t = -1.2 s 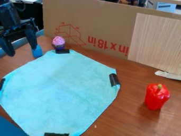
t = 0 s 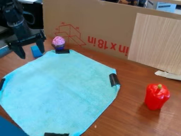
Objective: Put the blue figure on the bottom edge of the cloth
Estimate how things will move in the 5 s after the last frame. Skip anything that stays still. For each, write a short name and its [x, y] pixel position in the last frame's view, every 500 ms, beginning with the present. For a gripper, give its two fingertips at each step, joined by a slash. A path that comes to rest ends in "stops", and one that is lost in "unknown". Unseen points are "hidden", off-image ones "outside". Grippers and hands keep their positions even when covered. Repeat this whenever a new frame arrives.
blue cube: [37, 51] [37, 51] [37, 51] [37, 51] [37, 51] [37, 51] [45, 48] [56, 47] [57, 64] [55, 86] [54, 108]
black robot gripper: [24, 58]/[43, 53] [24, 56]/[42, 51] [27, 56]/[43, 50] [28, 55]/[44, 49] [29, 55]/[45, 49] [32, 56]/[44, 52] [40, 53]/[53, 49] [50, 52]/[63, 48] [51, 69]/[65, 66] [49, 91]/[64, 89] [46, 113]/[64, 112]

